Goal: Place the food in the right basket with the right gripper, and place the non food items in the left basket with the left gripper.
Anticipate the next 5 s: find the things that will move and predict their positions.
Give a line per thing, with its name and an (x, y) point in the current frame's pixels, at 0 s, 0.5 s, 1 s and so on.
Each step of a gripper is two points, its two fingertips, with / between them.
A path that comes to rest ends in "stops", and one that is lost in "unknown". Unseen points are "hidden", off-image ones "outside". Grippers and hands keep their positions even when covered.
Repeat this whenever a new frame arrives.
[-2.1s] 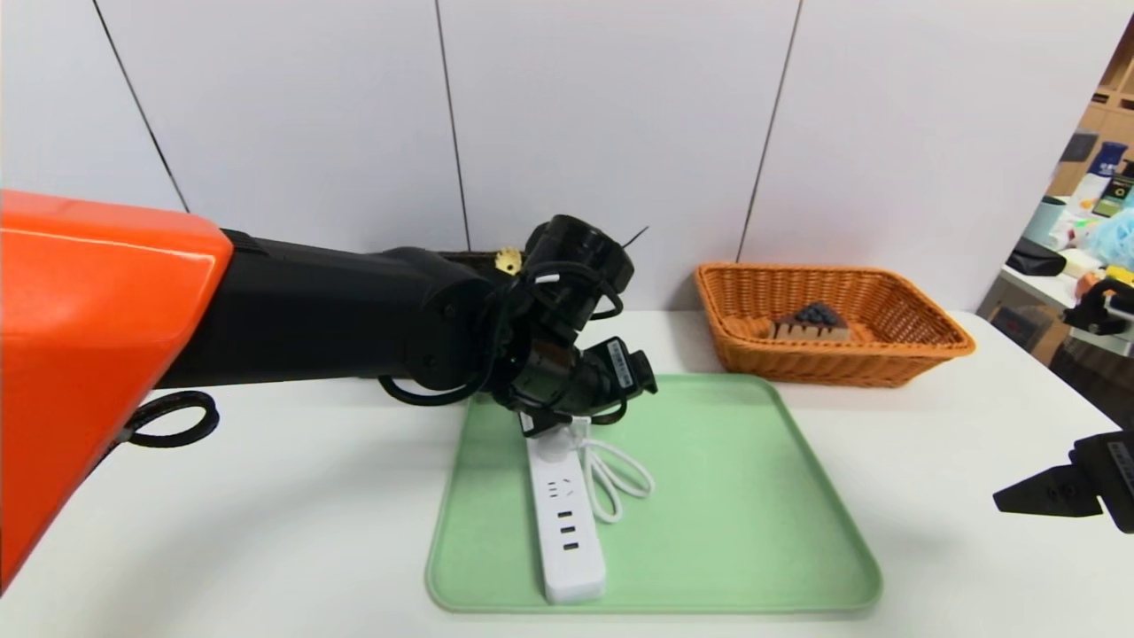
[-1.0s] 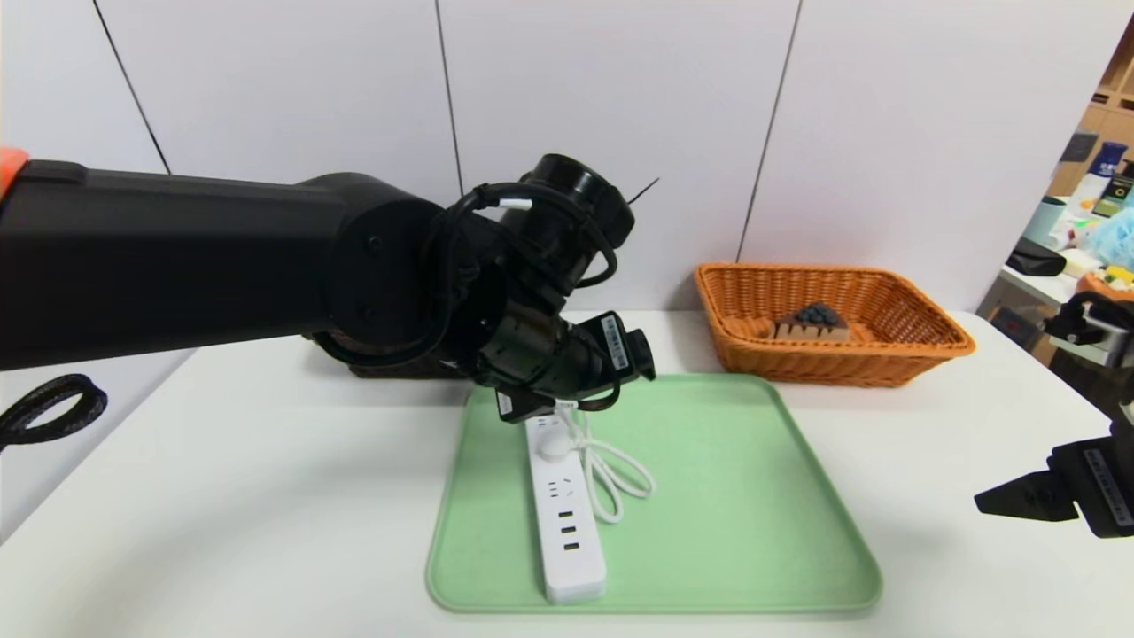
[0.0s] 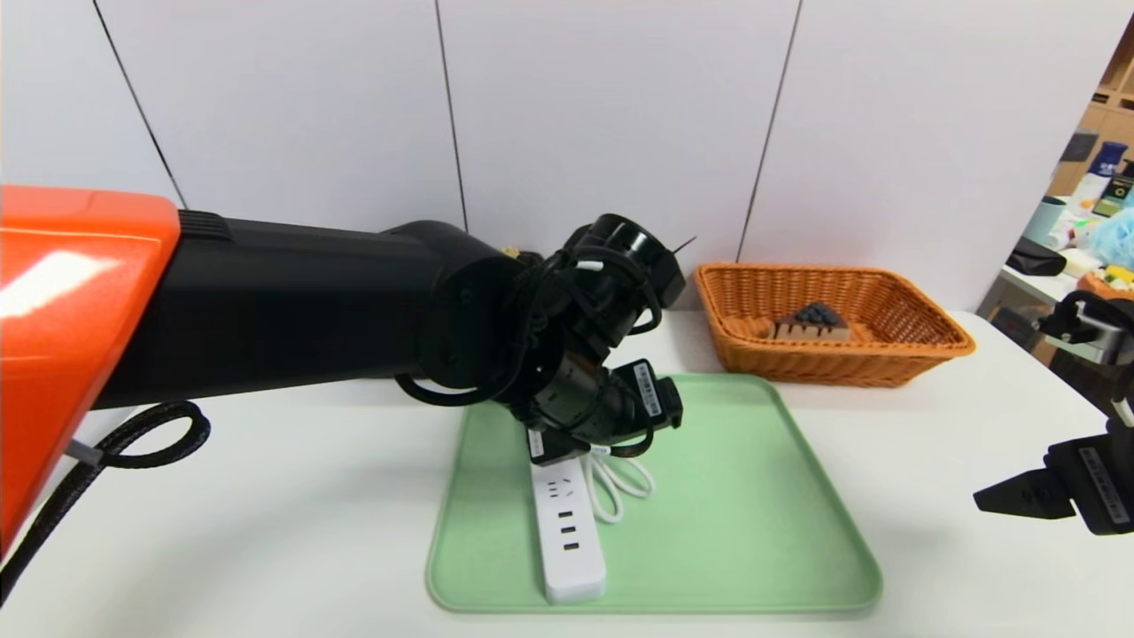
white power strip: (565, 502) (565, 502) (565, 502) (565, 501) (559, 500) (529, 495) (537, 498) (546, 498) (547, 498) (570, 497) (581, 487)
robot's left gripper: (576, 444)/(669, 414) (579, 452)/(671, 422) (588, 452)/(679, 422) (588, 458)/(678, 430) (586, 458)/(675, 434) (552, 439)/(642, 432) (574, 455)/(663, 443) (590, 459)/(677, 441) (589, 465)/(675, 448) (606, 457)/(665, 444) (632, 451)/(640, 449)

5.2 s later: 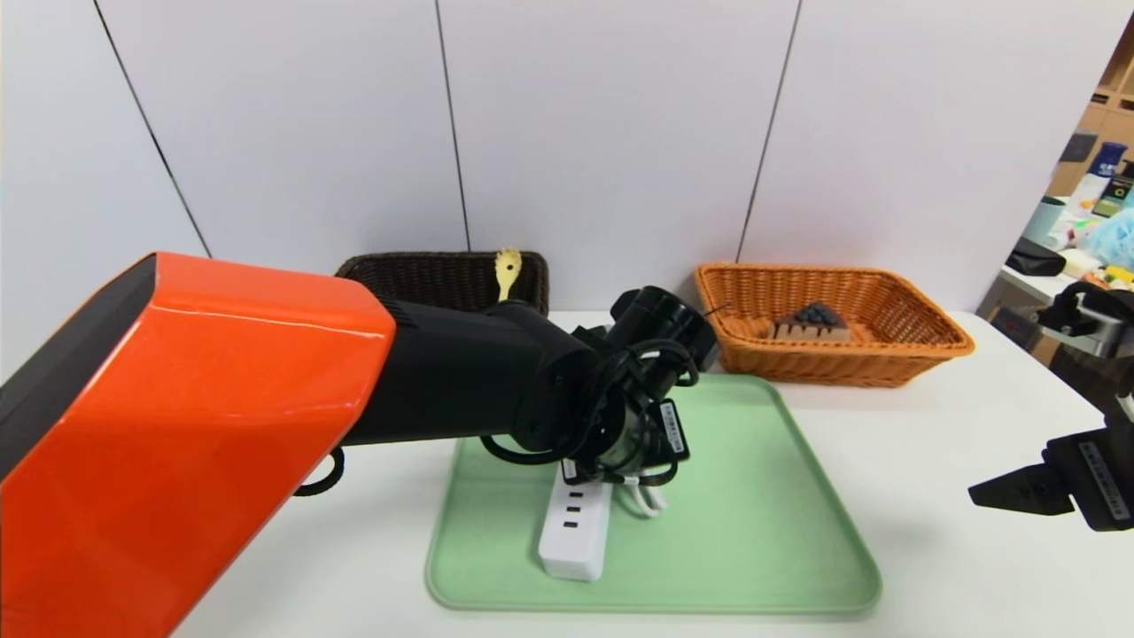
white power strip: (585, 482) (586, 470) (592, 443) (583, 373) (575, 304) (503, 268) (439, 250) (426, 266) (419, 275) (424, 276) (433, 281)
robot's left gripper: (631, 448)/(640, 446) (633, 431)/(642, 428) (645, 398)/(655, 395) (673, 371)/(684, 367) (653, 247)/(664, 240) (488, 179)/(495, 172) (448, 200)/(452, 191) (432, 228)/(434, 220) (420, 224)/(421, 215) (428, 235)/(428, 228) (439, 242)/(439, 235)
robot's right gripper: (981, 499)/(1090, 472) (983, 499)/(1092, 472) (984, 514)/(1092, 484) (1000, 536)/(1110, 505) (1014, 547)/(1127, 516) (1023, 545)/outside (1023, 546)/outside (1021, 550)/outside (1023, 569)/outside stops

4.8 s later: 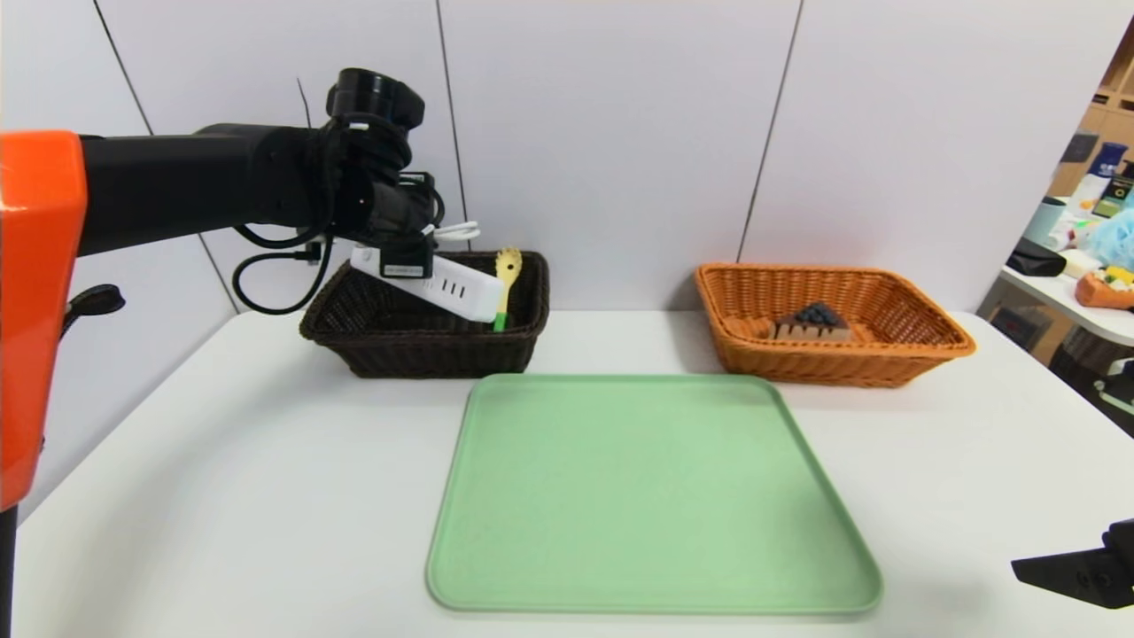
white power strip: (429, 278) (440, 286) (446, 295) (443, 296) (445, 298) (451, 299) (447, 296) (452, 308) stops
robot's left gripper: (435, 238)/(435, 230) (443, 252)/(443, 245) (443, 263)/(443, 256) (446, 266)/(445, 259) (445, 267)/(445, 260) (451, 271)/(451, 264) (449, 262)/(449, 255) (441, 275)/(443, 240) (425, 258)/(426, 198) (351, 171)/(396, 105) (298, 135)/(384, 133)
robot's right gripper: (1027, 574)/outside (1029, 582)/outside (1033, 583)/outside (1034, 585)/outside (1034, 589)/outside (1034, 601)/outside (1033, 607)/outside (1032, 611)/outside (1032, 611)/outside (1016, 575)/(1128, 542) (979, 471)/(1092, 447)

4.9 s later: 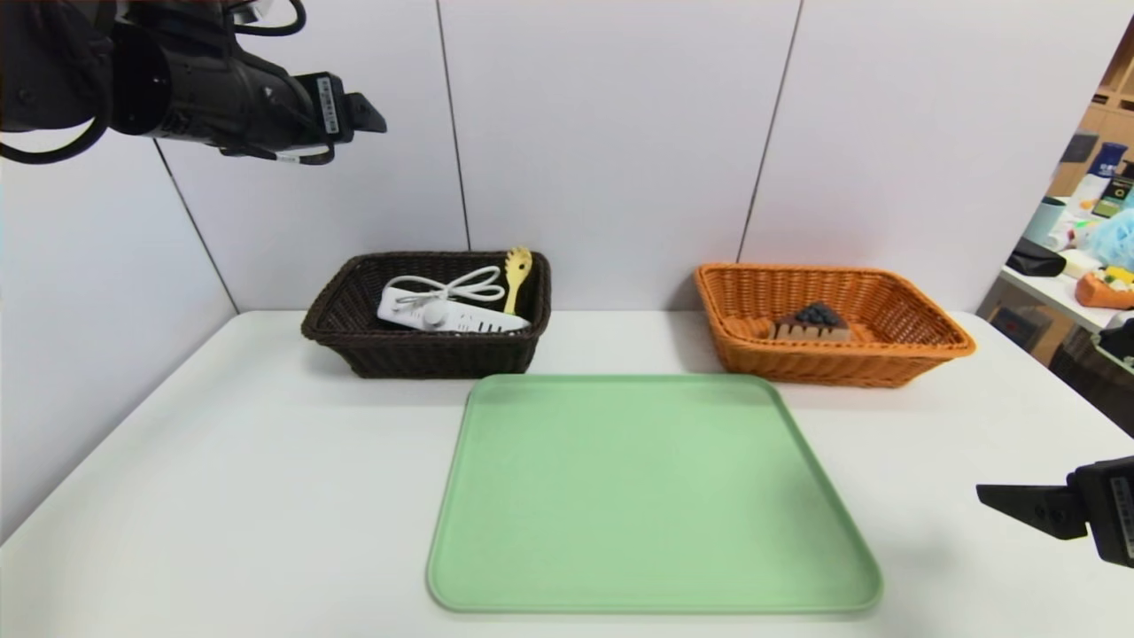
robot's left gripper: (296, 134)/(381, 126) (295, 199)/(383, 205) (171, 232)/(286, 237) outside/(84, 324) outside outside outside outside outside outside outside
robot's right gripper: (985, 488)/(1098, 463) (966, 419)/(1079, 396) (1014, 423)/outside (1073, 475)/outside (1130, 512)/outside outside outside outside outside outside outside

